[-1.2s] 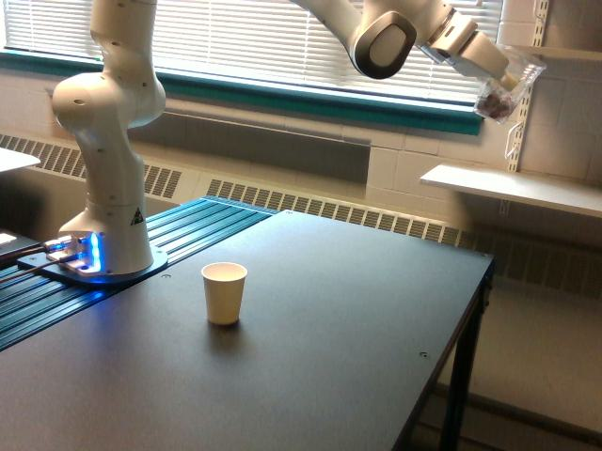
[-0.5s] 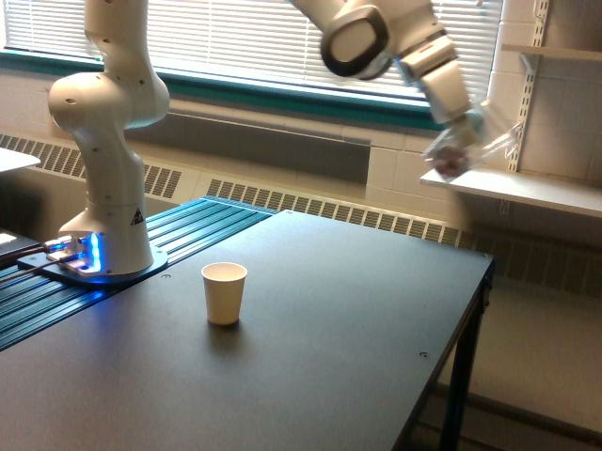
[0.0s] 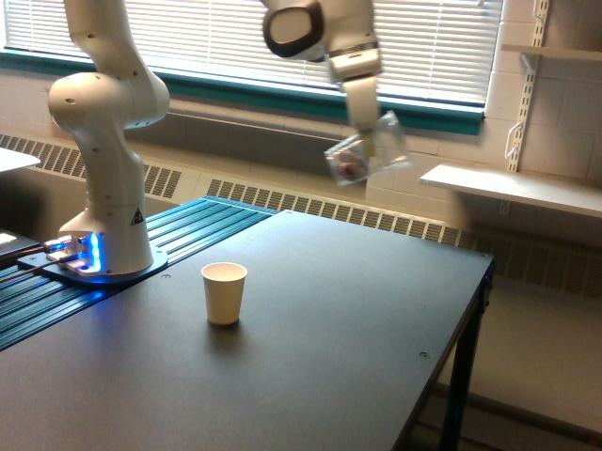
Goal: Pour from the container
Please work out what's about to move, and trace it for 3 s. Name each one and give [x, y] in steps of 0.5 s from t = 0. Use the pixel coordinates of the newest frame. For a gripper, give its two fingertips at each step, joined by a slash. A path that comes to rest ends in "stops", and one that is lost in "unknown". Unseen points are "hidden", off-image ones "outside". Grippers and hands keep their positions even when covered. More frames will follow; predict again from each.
clear plastic container: [368, 149] [299, 156] [249, 157] [217, 166] [203, 180] [196, 190] [190, 196]
white paper cup: [224, 293] [224, 293] [224, 293] [224, 293] [224, 293] [232, 296] [260, 309]
wrapped candy: [358, 172] [289, 173] [242, 171] [220, 180] [220, 208] [275, 286] [391, 342]
wrapped candy: [351, 174] [281, 172] [233, 169] [210, 178] [210, 201] [249, 259] [298, 322]
wrapped candy: [354, 163] [281, 163] [230, 162] [199, 172] [196, 190] [221, 222] [233, 290]
wrapped candy: [344, 171] [273, 169] [223, 165] [193, 171] [185, 187] [205, 210] [221, 240]
wrapped candy: [346, 161] [275, 160] [223, 156] [189, 163] [177, 181] [188, 204] [207, 225]
gripper: [375, 155]/[374, 155] [299, 165]/[300, 164] [253, 158]/[255, 156] [217, 169]/[218, 167] [204, 181]/[206, 179] [197, 193]/[199, 191] [191, 200]/[192, 198]

